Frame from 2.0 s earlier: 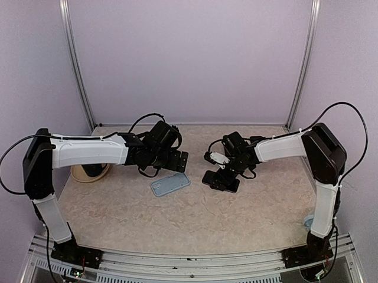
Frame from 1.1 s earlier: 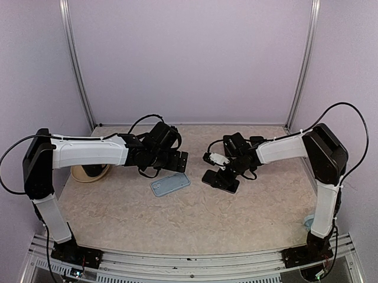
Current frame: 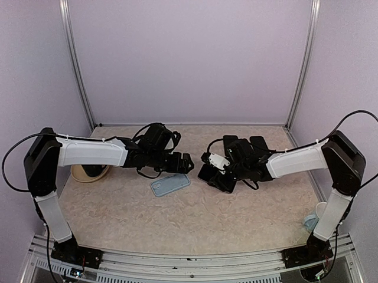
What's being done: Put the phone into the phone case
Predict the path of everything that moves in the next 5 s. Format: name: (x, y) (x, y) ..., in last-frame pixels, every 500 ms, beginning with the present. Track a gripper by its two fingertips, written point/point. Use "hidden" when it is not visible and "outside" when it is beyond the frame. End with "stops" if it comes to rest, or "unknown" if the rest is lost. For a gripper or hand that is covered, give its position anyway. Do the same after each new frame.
black phone: (217, 178) (210, 178) (207, 178) (205, 179) (200, 180) (192, 174) (186, 165) (179, 154) (182, 153) stops
robot's left gripper: (173, 166)/(193, 167) (183, 170)/(198, 170) (192, 171)/(201, 170) (197, 171)/(199, 171) (194, 175)/(195, 174) (186, 170)/(187, 169) (176, 162)/(177, 162) (167, 152)/(168, 152) (169, 150)/(169, 150) stops
robot's right gripper: (209, 183)/(217, 169) (203, 182)/(211, 168) (198, 183)/(206, 167) (198, 182)/(206, 166) (195, 182)/(209, 159) (200, 163)/(219, 146) (209, 148)/(226, 140) (197, 153)/(206, 150) (191, 154)/(193, 154) (190, 155)/(190, 155) (189, 154)/(189, 154)

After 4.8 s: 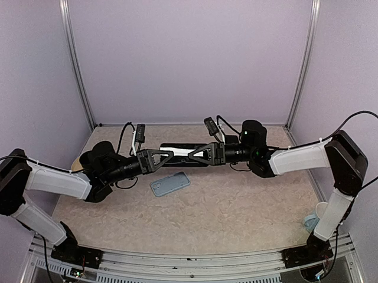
black phone: (184, 155) (184, 151) (184, 148) (185, 152) (187, 162) (188, 168) (190, 171) (192, 173) (192, 176) (191, 176) (187, 177)
light blue phone case: (170, 185) (170, 185) (170, 185) (170, 185) (170, 185) (172, 185) (175, 183) (179, 183) stops
robot's left gripper: (172, 153)/(172, 153) (169, 151)/(170, 149) (155, 152)/(164, 145) (143, 170)/(157, 160) (146, 186)/(161, 175) (150, 189)/(166, 178) (155, 186)/(171, 175) (161, 182)/(176, 172) stops
robot's right gripper: (189, 156)/(189, 156) (189, 156)/(189, 156) (190, 147)/(190, 147) (190, 151)/(190, 151) (190, 162)/(190, 162) (190, 167)/(190, 167) (192, 169)/(193, 170) (194, 173)/(194, 174) (195, 176)/(196, 176) (194, 176)/(195, 177) (189, 177)/(190, 178)

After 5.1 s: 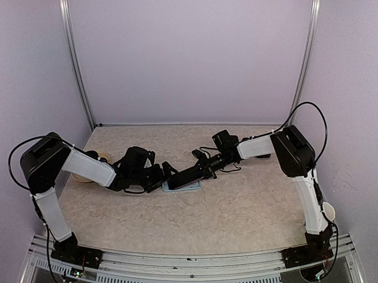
black phone: (186, 177) (183, 178) (181, 178) (180, 179) (179, 180) (179, 181) (180, 183) (181, 183) (180, 178) (180, 178) (180, 175)
robot's left gripper: (162, 184)/(178, 173) (162, 184)/(178, 173) (162, 184)/(177, 174) (161, 184)/(176, 174) (160, 185)/(175, 174) (159, 185)/(173, 174) (159, 185)/(173, 174) (161, 184)/(173, 174) (165, 182)/(175, 172) (167, 182)/(174, 174) (170, 179)/(174, 173)
robot's right gripper: (189, 177)/(189, 178) (185, 177)/(186, 178) (183, 178)/(184, 179) (183, 179)/(183, 180) (182, 180)/(182, 180) (181, 181)/(181, 181) (183, 183)/(183, 183) (184, 183)/(185, 184) (184, 178)/(184, 179) (185, 178)/(185, 179) (185, 175)/(185, 176)

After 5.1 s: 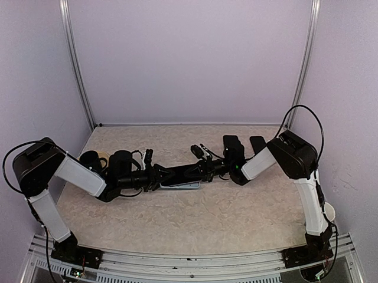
light blue phone case: (180, 181) (181, 180) (181, 178) (182, 177) (183, 177) (183, 176) (181, 176) (180, 175) (182, 172) stops
robot's left gripper: (170, 179)/(174, 173) (173, 178)/(174, 175) (173, 176)/(175, 174) (174, 175)/(175, 174) (175, 174)/(176, 173) (174, 174)/(175, 172) (172, 174)/(173, 173) (171, 174)/(172, 173) (173, 169)/(173, 169) stops
robot's right gripper: (185, 175)/(185, 176) (185, 175)/(185, 175) (186, 173)/(186, 174) (186, 174)/(186, 175) (189, 173)/(188, 175) (195, 172)/(195, 174) (200, 173)/(201, 175) (209, 165)/(210, 167) (212, 168)/(210, 169) (211, 171)/(206, 171) (208, 170)/(205, 171)

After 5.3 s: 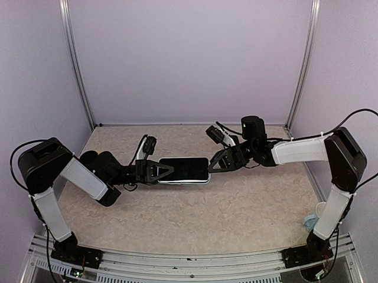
black phone: (184, 170) (180, 170) (179, 173) (180, 175) (180, 177) (180, 179) (181, 179) (181, 178) (178, 172) (176, 166) (175, 166)
light blue phone case: (184, 171) (180, 171) (179, 174) (180, 176) (180, 178) (180, 180) (181, 180) (181, 179) (178, 172) (176, 167) (175, 167)
robot's left gripper: (175, 170)/(174, 170) (176, 170)/(176, 169) (177, 172)/(177, 171) (178, 173)/(178, 173) (179, 176)/(179, 176) (179, 176)/(179, 176) (179, 177)/(179, 177) (180, 176)/(180, 176) (176, 169)/(176, 169) (173, 164)/(174, 163) (173, 164)/(173, 164)
robot's right gripper: (208, 170)/(205, 171) (202, 169)/(201, 169) (201, 173)/(201, 173) (204, 167)/(203, 167) (203, 166)/(203, 166) (201, 168)/(201, 168) (202, 171)/(202, 171) (206, 169)/(205, 169) (211, 167)/(210, 167) (203, 170)/(202, 170) (198, 170)/(198, 171)

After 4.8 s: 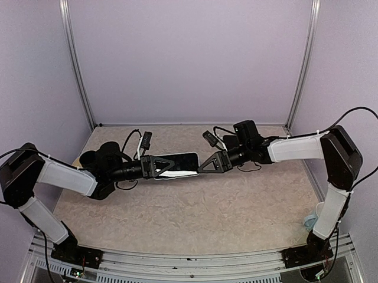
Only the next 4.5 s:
black phone: (175, 166) (174, 167) (174, 167) (174, 170) (176, 171) (178, 173) (179, 173) (181, 174) stops
light blue phone case: (175, 166) (174, 167) (174, 168) (174, 170) (176, 172) (178, 174) (179, 175) (181, 175) stops
robot's left gripper: (173, 164)/(174, 163) (172, 165)/(172, 164) (171, 166)/(172, 165) (171, 167)/(171, 166) (172, 170)/(172, 170) (176, 170)/(177, 170) stops
robot's right gripper: (199, 171)/(199, 171) (196, 169)/(196, 169) (196, 169)/(196, 169) (201, 165)/(207, 154) (199, 182)/(203, 154) (184, 180)/(186, 151) (177, 183)/(178, 155) (177, 188)/(177, 160) (174, 184)/(176, 156) (173, 188)/(174, 161)

